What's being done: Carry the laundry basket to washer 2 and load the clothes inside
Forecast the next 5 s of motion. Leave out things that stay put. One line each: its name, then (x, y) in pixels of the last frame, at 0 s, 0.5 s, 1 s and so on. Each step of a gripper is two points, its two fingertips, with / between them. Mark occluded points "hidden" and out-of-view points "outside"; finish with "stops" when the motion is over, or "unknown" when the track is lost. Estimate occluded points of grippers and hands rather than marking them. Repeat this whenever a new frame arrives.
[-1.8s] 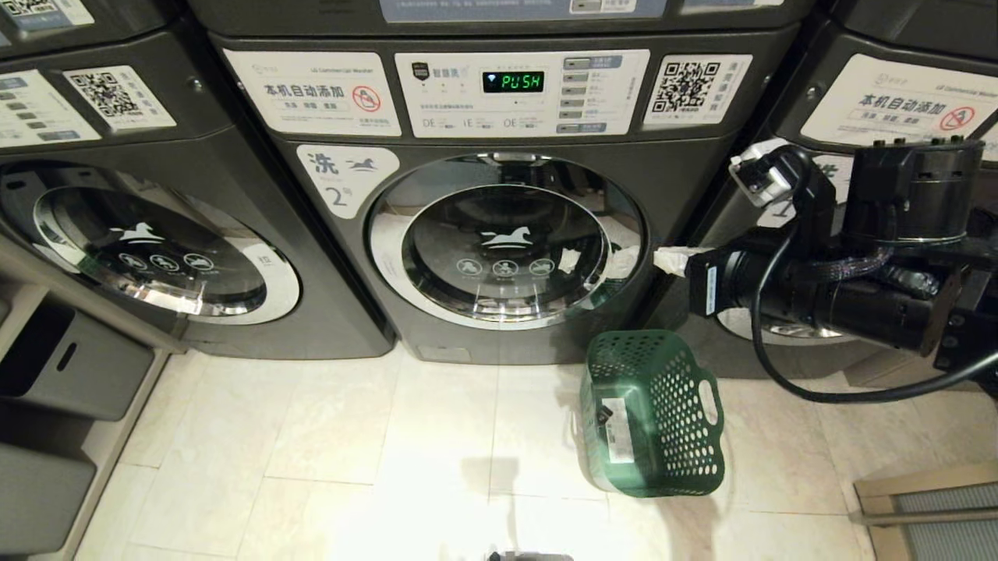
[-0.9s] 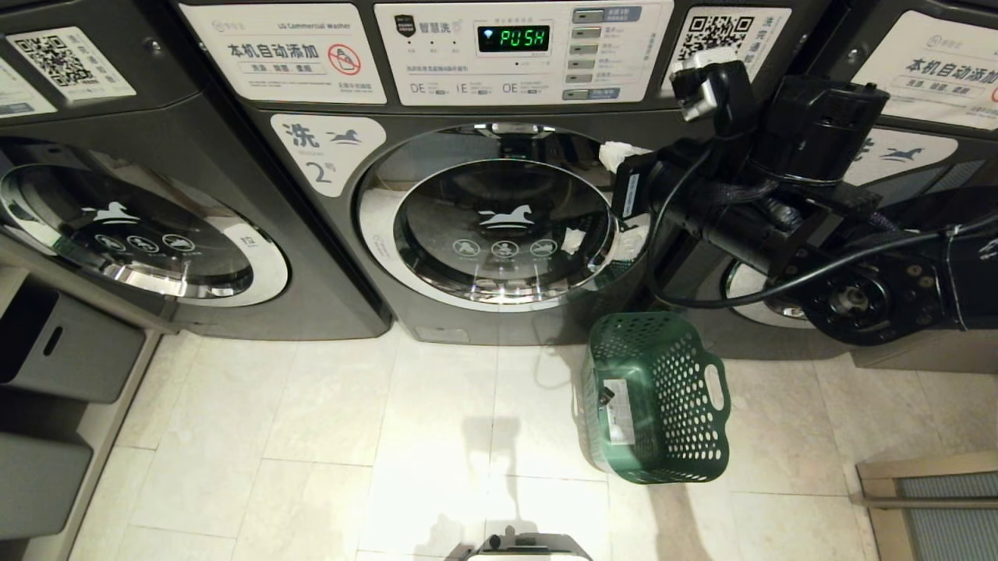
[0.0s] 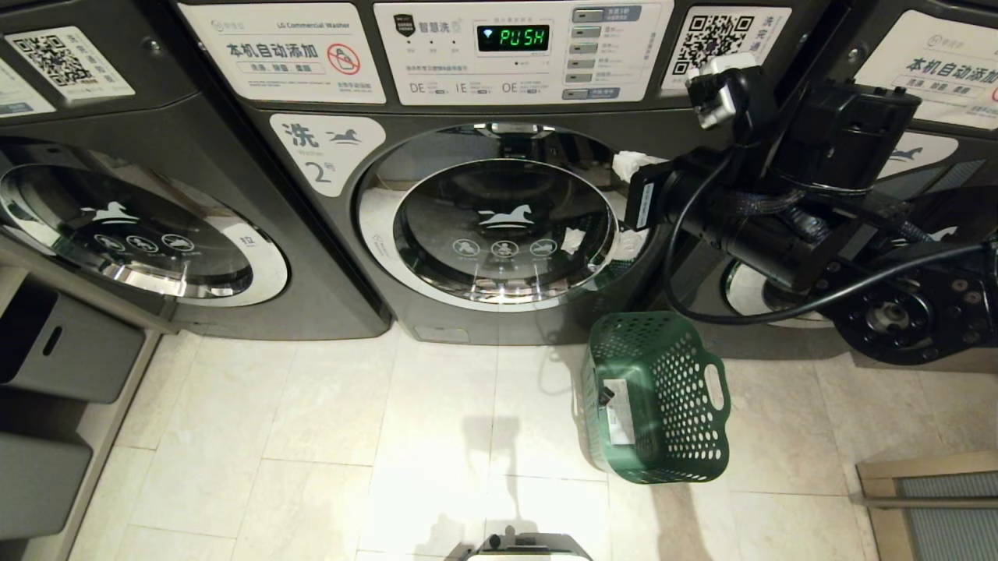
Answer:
robot's right gripper: (618, 158)/(621, 158) (636, 147)/(639, 146) (628, 86)/(631, 86) (574, 114)/(577, 114) (589, 77)/(592, 76) (587, 70)/(590, 70) (594, 67)/(597, 66) (586, 65)/(589, 65) (566, 70)/(570, 69) (574, 62)/(578, 61) (590, 66)/(593, 65)

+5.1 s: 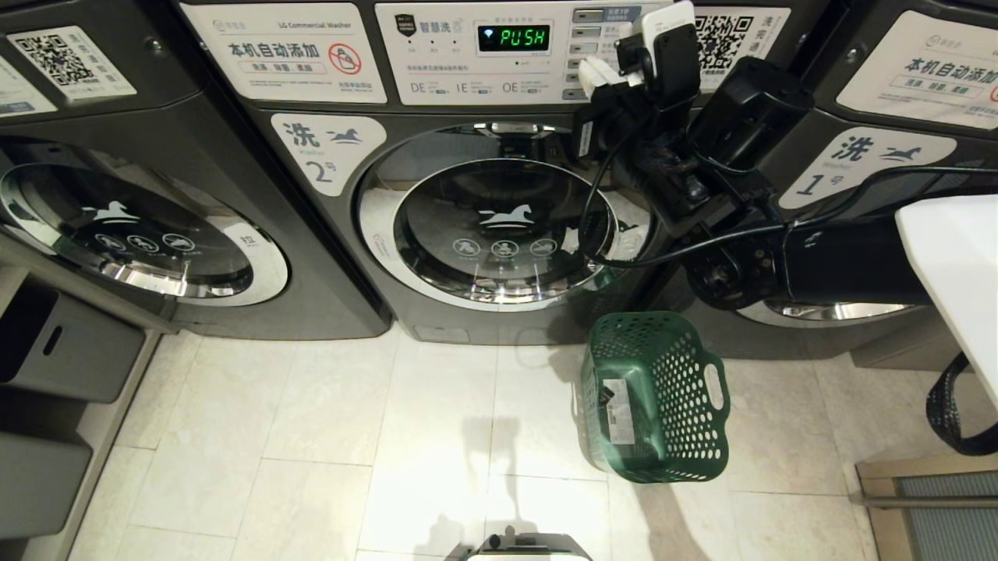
robot's right gripper: (591, 66)/(594, 65) (589, 73)/(592, 73) (589, 86)/(592, 85) (579, 119)/(582, 118) (579, 109)/(582, 108) (575, 106)/(578, 105) (572, 103)/(575, 102) (580, 96)/(583, 95) (578, 93)/(581, 92) stops

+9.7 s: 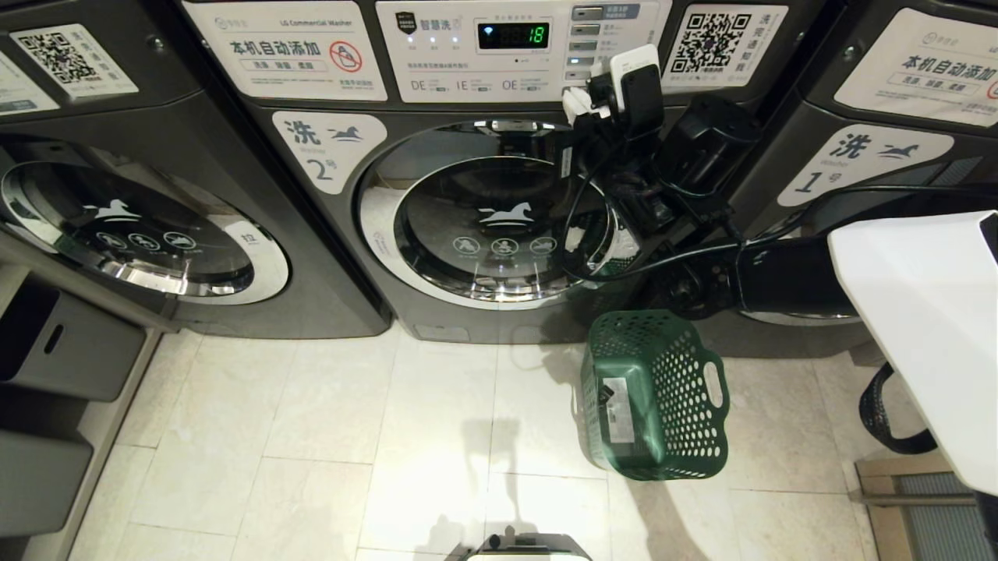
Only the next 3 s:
robot's right gripper: (573, 95)/(576, 94) (577, 92)/(580, 92) (572, 119)/(575, 119) (659, 251)/(662, 250) (910, 443)/(914, 442) outside outside

